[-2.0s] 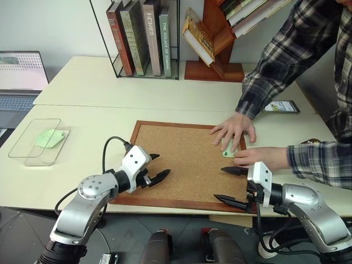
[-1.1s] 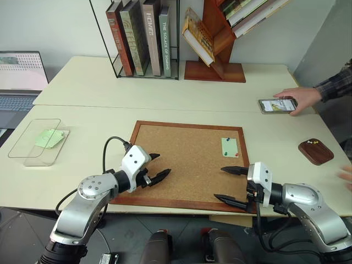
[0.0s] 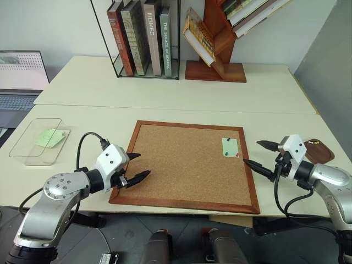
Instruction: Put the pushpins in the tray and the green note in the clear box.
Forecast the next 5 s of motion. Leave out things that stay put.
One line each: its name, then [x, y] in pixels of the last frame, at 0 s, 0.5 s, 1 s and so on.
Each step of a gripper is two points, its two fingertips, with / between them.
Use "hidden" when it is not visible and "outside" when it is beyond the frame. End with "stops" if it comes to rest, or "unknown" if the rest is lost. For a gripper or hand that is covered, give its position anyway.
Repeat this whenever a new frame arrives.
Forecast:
left gripper: [141, 155]/[151, 171] [144, 148]/[154, 161] [169, 145]/[173, 151] [191, 150]/[191, 152] [193, 156]/[194, 157] stops
right gripper: [256, 142]/[243, 160] [256, 142]/[242, 161] [252, 143]/[238, 163] [248, 137]/[233, 155] [241, 131]/[225, 144] [236, 131]/[225, 140] [230, 133]/[226, 137] [227, 128]/[225, 129] [229, 134]/[224, 137] [227, 137]/[225, 139] [228, 133]/[227, 135]

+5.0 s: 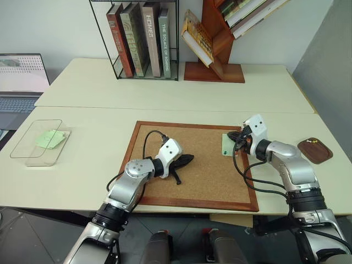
right gripper: [228, 133]/[227, 135] [265, 129]/[263, 131] [298, 139]/[296, 141] [302, 139]/[297, 142] [283, 126]/[268, 131] [256, 141]/[242, 149] [242, 148]/[233, 154] [236, 150]/[234, 152] [242, 139]/[240, 141] [289, 141]/[287, 144] [299, 140]/[294, 143]

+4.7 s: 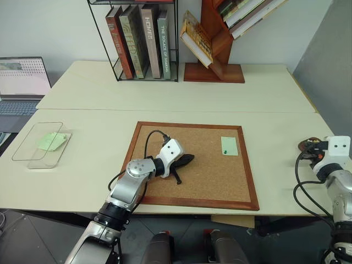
green pushpin: [225, 152] [225, 152] [225, 152] [225, 152] hidden hidden hidden hidden [217, 134] [212, 133] [207, 134]
green paper note: [229, 146] [229, 146] [229, 146] [229, 146] [230, 146] [231, 146] [229, 143] [225, 139] [221, 134] [215, 134] [211, 134]
left gripper: [194, 155]/[195, 157] [194, 155]/[195, 157] [194, 155]/[195, 157] [195, 155]/[195, 157] [195, 155]/[196, 157] [195, 155]/[196, 157] [193, 151]/[195, 154] [188, 145]/[193, 151] [186, 137]/[193, 147] [196, 126]/[204, 145] [207, 124]/[212, 141]
right gripper: [304, 144]/[301, 146] [297, 137]/[290, 141] [290, 131]/[278, 135] [266, 131]/[252, 138] [247, 140]/[239, 145] [229, 149]/[226, 151] [223, 146]/[222, 148] [220, 139]/[219, 141] [217, 133]/[216, 135] [211, 132]/[210, 134] [206, 132]/[205, 135]

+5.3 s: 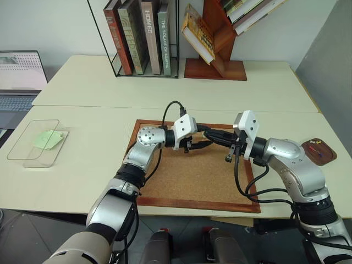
green paper note: [210, 134] [210, 134] [210, 134] [211, 136] [212, 139] [213, 141] [214, 141] [215, 141] [192, 136] [131, 124] [70, 112]
left gripper: [211, 128]/[213, 141] [211, 132]/[213, 140] [212, 136]/[213, 139] [212, 138]/[213, 140] [213, 140]/[214, 142] [213, 143]/[214, 144] [214, 143]/[215, 144] [216, 142]/[217, 144] [193, 138]/[194, 140] [134, 127]/[136, 128] [76, 115]/[77, 117]
right gripper: [205, 131]/[204, 134] [213, 125]/[212, 127] [221, 118]/[220, 120] [249, 118]/[248, 120] [275, 130]/[274, 133] [301, 143]/[299, 145] [310, 144]/[308, 147] [315, 141]/[309, 145] [304, 138]/[291, 146] [267, 133]/[256, 146] [231, 127]/[222, 146]

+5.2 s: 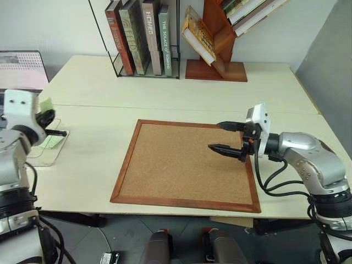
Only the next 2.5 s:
green paper note: [46, 107] [24, 133] [42, 145] [47, 148] stops
left gripper: [52, 111]/[54, 112] [29, 137]/[31, 139] [20, 143]/[36, 140] [14, 137]/[38, 132] [67, 112]/[90, 116] [120, 89]/[143, 101]
right gripper: [216, 124]/[208, 146] [206, 131]/[199, 152] [202, 135]/[197, 158] [201, 135]/[196, 159] [218, 130]/[209, 150] [236, 124]/[222, 142]

